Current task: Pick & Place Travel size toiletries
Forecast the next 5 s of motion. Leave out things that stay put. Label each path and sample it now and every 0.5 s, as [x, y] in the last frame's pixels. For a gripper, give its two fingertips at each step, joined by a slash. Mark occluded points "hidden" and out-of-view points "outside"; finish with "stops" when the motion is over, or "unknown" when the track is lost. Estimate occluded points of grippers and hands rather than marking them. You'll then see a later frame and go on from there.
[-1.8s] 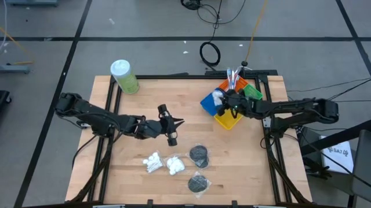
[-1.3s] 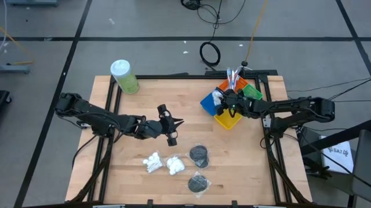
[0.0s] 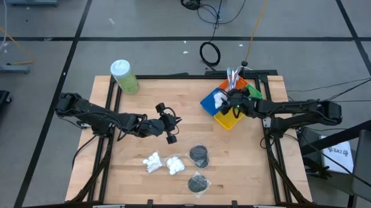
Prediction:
bag of white cotton balls: [153, 162] [153, 162] [153, 162] [153, 162] [155, 162] [159, 160] [167, 148] [181, 124] [191, 115] stops
robot's left gripper: [182, 117]/[182, 118] [180, 118]/[181, 119] [165, 151]/[167, 160] [149, 158]/[154, 166] [148, 160]/[152, 168] [150, 165]/[150, 165] [166, 149]/[166, 149] [185, 119]/[185, 120] [189, 113]/[189, 114] [191, 115]/[191, 116] [191, 115]/[191, 117]
robot's right gripper: [221, 98]/[229, 92] [211, 103]/[217, 96] [207, 112]/[209, 104] [206, 116]/[208, 108] [206, 118]/[208, 109] [206, 118]/[208, 109] [206, 118]/[208, 109] [204, 122]/[205, 113] [197, 121]/[198, 112] [192, 121]/[193, 113] [192, 117]/[192, 114]

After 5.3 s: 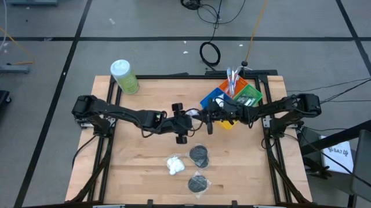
bag of white cotton balls: [192, 115] [213, 102] [215, 103] [214, 103] [214, 104] stops
bag of white cotton balls: [175, 165] [175, 165] [175, 165] [175, 165] [175, 165] [175, 165] [175, 165] [175, 165] [176, 165] [176, 165] [174, 155]
robot's left gripper: [192, 116]/[193, 125] [184, 114]/[187, 127] [178, 107]/[183, 118] [178, 107]/[183, 118] [177, 108]/[182, 118] [177, 107]/[182, 118] [177, 114]/[181, 124] [172, 147]/[174, 158] [176, 156]/[177, 167] [170, 158]/[172, 166] [170, 156]/[170, 156]
robot's right gripper: [192, 115]/[192, 115] [214, 98]/[215, 97] [220, 96]/[220, 95] [216, 101]/[219, 97] [211, 110]/[215, 102] [213, 108]/[216, 102] [212, 102]/[215, 96] [212, 105]/[215, 98] stops

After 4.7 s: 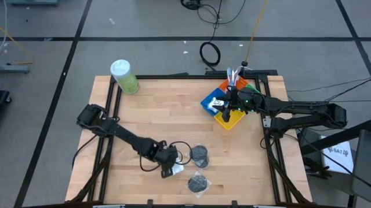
bag of white cotton balls: [176, 165] [177, 140] [188, 117] [192, 111] [196, 109] [198, 108] [203, 106] [215, 103] [214, 103] [217, 101] [218, 100]
robot's left gripper: [171, 159]/[172, 164] [172, 142]/[172, 142] [186, 108]/[186, 108] [190, 102]/[190, 102] [193, 104]/[193, 104] [197, 110]/[197, 111] [196, 111]/[197, 120] [194, 111]/[196, 120] [190, 110]/[193, 118] stops
robot's right gripper: [212, 106]/[215, 99] [212, 106]/[215, 99] [204, 113]/[206, 105] [192, 115]/[194, 106] [192, 112]/[194, 104] [193, 111]/[193, 108] [197, 110]/[197, 108] [220, 95]/[221, 94] [218, 99]/[221, 95] [215, 106]/[221, 98] [216, 99]/[222, 92]

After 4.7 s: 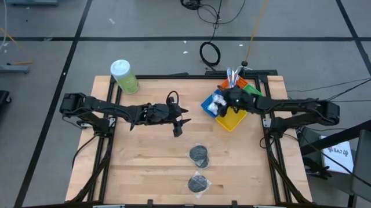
wrapped round black pad: [198, 154] [198, 154] [198, 154] [198, 154] [198, 154] [198, 154] [199, 152] [200, 150] [201, 143] [203, 126] [204, 125]
robot's left gripper: [189, 111]/[191, 118] [189, 110]/[191, 118] [188, 112]/[190, 119] [189, 128]/[189, 135] [189, 151]/[187, 158] [185, 150]/[183, 156] [191, 150]/[189, 155] [191, 147]/[191, 150] [194, 145]/[194, 145] [200, 120]/[200, 120] [205, 121]/[205, 121]
robot's right gripper: [214, 102]/[221, 93] [218, 99]/[221, 95] [217, 94]/[217, 93] [214, 100]/[217, 94] [213, 101]/[217, 95] [213, 102]/[217, 96] [213, 102]/[217, 96] [214, 103]/[217, 97] [214, 103]/[217, 97] [216, 106]/[217, 99] [216, 113]/[215, 104]

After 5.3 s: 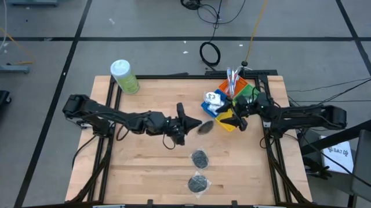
wrapped round black pad: [205, 127] [205, 125] [206, 124] [205, 124] [210, 121] [225, 116] [232, 113] [231, 115] [230, 117] stops
robot's left gripper: [203, 121]/[203, 121] [202, 120]/[202, 120] [202, 117]/[202, 117] [202, 117]/[202, 118] [195, 114]/[198, 124] [174, 105]/[180, 113] [173, 104]/[179, 112] [174, 107]/[179, 114] [176, 111]/[180, 119] [176, 109]/[181, 117] [186, 130]/[187, 139]
robot's right gripper: [220, 120]/[215, 111] [217, 126]/[210, 116] [209, 128]/[204, 120] [207, 126]/[206, 125] [211, 116]/[211, 116] [234, 111]/[234, 110] [231, 116]/[234, 112] [229, 116]/[235, 109] [234, 114]/[240, 110] [225, 124]/[229, 118] [224, 120]/[227, 113]

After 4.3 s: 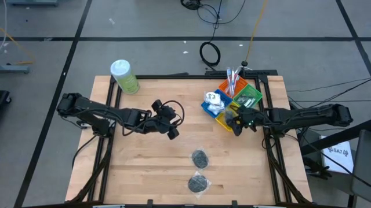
robot's left gripper: [176, 110]/[181, 118] [177, 112]/[182, 120] [196, 144]/[196, 152] [198, 154]/[196, 162] [194, 152]/[192, 160] [196, 152]/[195, 156] [199, 150]/[199, 154] [206, 159]/[204, 171] [208, 161]/[208, 171] stops
robot's right gripper: [228, 124]/[232, 119] [226, 120]/[230, 114] [223, 119]/[226, 112] stops

